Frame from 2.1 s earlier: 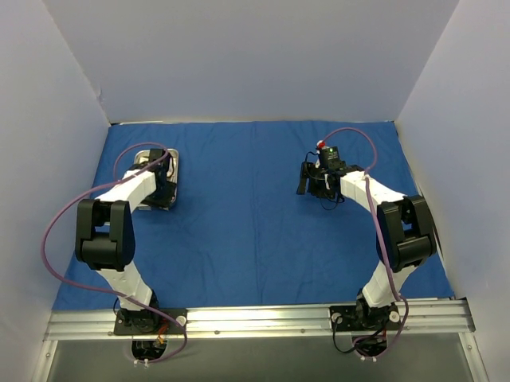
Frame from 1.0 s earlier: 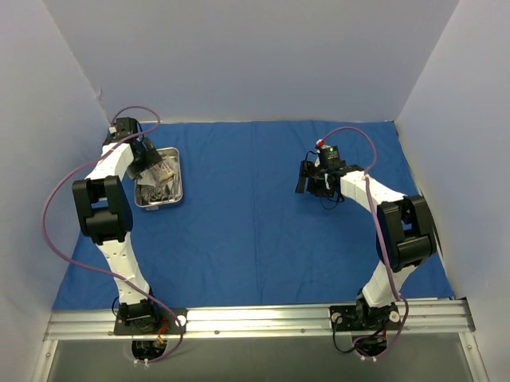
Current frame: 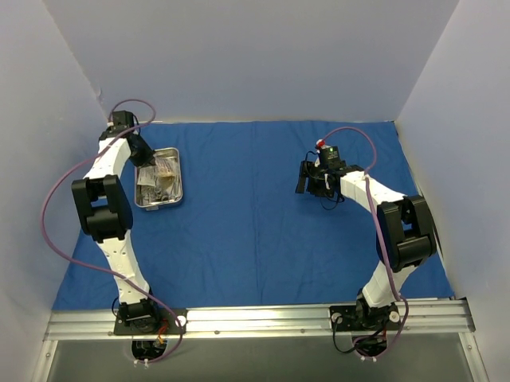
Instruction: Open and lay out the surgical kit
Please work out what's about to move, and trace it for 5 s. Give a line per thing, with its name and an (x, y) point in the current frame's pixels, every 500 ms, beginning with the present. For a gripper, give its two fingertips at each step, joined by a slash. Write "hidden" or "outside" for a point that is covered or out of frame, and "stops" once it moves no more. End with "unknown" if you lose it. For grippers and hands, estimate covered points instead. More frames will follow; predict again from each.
clear bag with tan contents: (165, 167) (179, 141) (202, 137) (215, 144) (219, 154) (222, 157) stops
left gripper: (155, 162)/(152, 165) (169, 137)/(167, 141) (196, 136)/(194, 140) (212, 144)/(209, 147) (217, 157)/(215, 160) (221, 162)/(215, 169) (206, 153)/(191, 168) (186, 145)/(161, 166) (170, 163)/(149, 177) (156, 171)/(140, 191) (152, 171)/(142, 189)

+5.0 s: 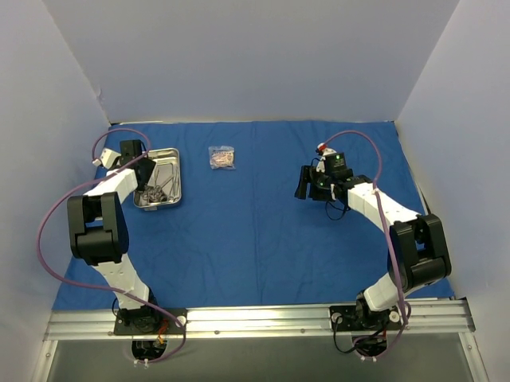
white sealed packet: hidden hidden hidden hidden hidden hidden (189, 141) (218, 143) (248, 147) (254, 151) (256, 154)
left gripper: (152, 171)/(142, 189) (153, 173)/(144, 189) (153, 176)/(146, 188) (152, 180)/(148, 186) (160, 171)/(157, 176) (171, 159)/(168, 163) (182, 147)/(179, 151) (213, 147)/(210, 151) (244, 151)/(241, 154) (251, 155)/(248, 159) (256, 158)/(248, 167)
right gripper: (298, 197)/(312, 198) (297, 196)/(311, 197) (296, 195)/(310, 196) (296, 194)/(310, 195) (297, 192)/(311, 193) (298, 189)/(311, 190) (299, 186)/(312, 187) (300, 188)/(314, 190) (302, 192)/(315, 194) stops

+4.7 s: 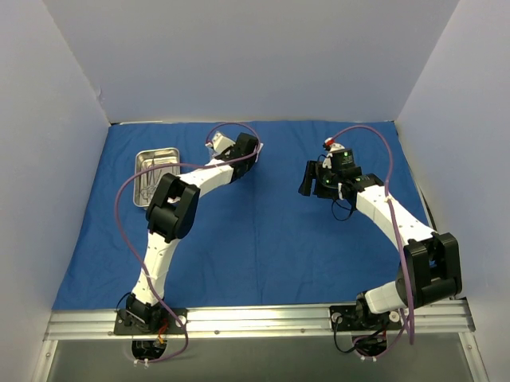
left gripper: (253, 158)/(250, 162) (258, 159)/(246, 171) (263, 161)/(242, 181) (224, 162)/(204, 178) (184, 163)/(166, 175) (152, 164)/(136, 172) (154, 167)/(142, 171) (155, 170)/(147, 172) (155, 170)/(147, 172) (154, 171)/(146, 173) (154, 174)/(148, 175)
right gripper: (302, 193)/(316, 195) (302, 194)/(316, 195) (302, 194)/(316, 196) (299, 193)/(313, 194) (296, 191)/(311, 192) (294, 189)/(308, 190) (293, 187)/(306, 188) (291, 187)/(304, 187) (288, 187)/(302, 188) stops

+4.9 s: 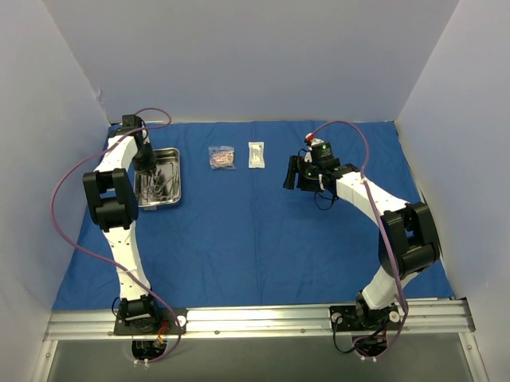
steel ring-handled forceps: (153, 184) (153, 183) (154, 182) (161, 166) (193, 181) (210, 193) (215, 198) stops
left gripper: (154, 174)/(148, 175) (154, 176)/(150, 177) (154, 177)/(151, 178) (161, 162)/(158, 163) (195, 177)/(192, 177) (213, 191)/(209, 191) (218, 198)/(214, 198) (221, 198)/(213, 198) (202, 181)/(188, 182) (179, 170)/(163, 171) (169, 182)/(158, 183)
right gripper: (286, 188)/(300, 189) (286, 189)/(299, 190) (285, 190)/(299, 191) (290, 190)/(303, 191) (294, 190)/(309, 191) (298, 197)/(314, 198) (300, 200)/(315, 200) (300, 204)/(315, 204) (298, 202)/(313, 202) (294, 197)/(309, 198) (288, 194)/(303, 195)

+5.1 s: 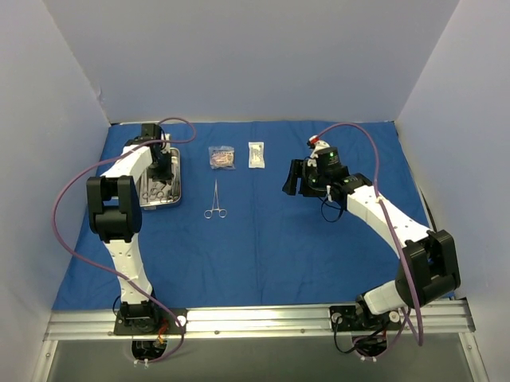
steel ring-handled forceps: (170, 185) (170, 185) (170, 185) (169, 183) (168, 182) (177, 181) (203, 184) (230, 188) (235, 195) stops
left gripper: (170, 183)/(159, 184) (171, 189)/(163, 189) (171, 189)/(167, 189) (170, 185)/(167, 186) (169, 182)/(166, 183) (179, 181)/(176, 182) (205, 185)/(202, 185) (231, 188)/(228, 189) (236, 196)/(233, 197) stops
right gripper: (287, 193)/(302, 194) (286, 194)/(301, 195) (286, 194)/(301, 195) (287, 195)/(302, 195) (288, 196)/(303, 196) (289, 196)/(304, 197) (291, 198)/(306, 199) (293, 200)/(308, 200) stops

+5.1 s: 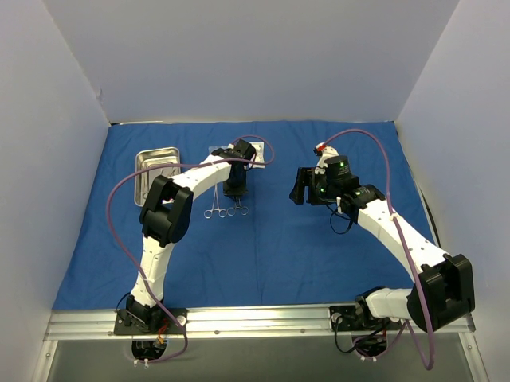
steel surgical scissors: (156, 185) (156, 185) (156, 185) hidden (156, 185) (156, 185) (156, 185) (156, 184) (156, 183) (153, 179) (147, 174)
left gripper: (237, 200)/(234, 200) (238, 200)/(233, 200) (241, 200)/(230, 200) (227, 181)/(210, 182) (173, 173)/(156, 175) (162, 175)/(147, 177) (163, 172)/(151, 173) (163, 169)/(155, 171) (160, 167)/(157, 168) (155, 163)/(152, 163) (148, 155)/(145, 156)

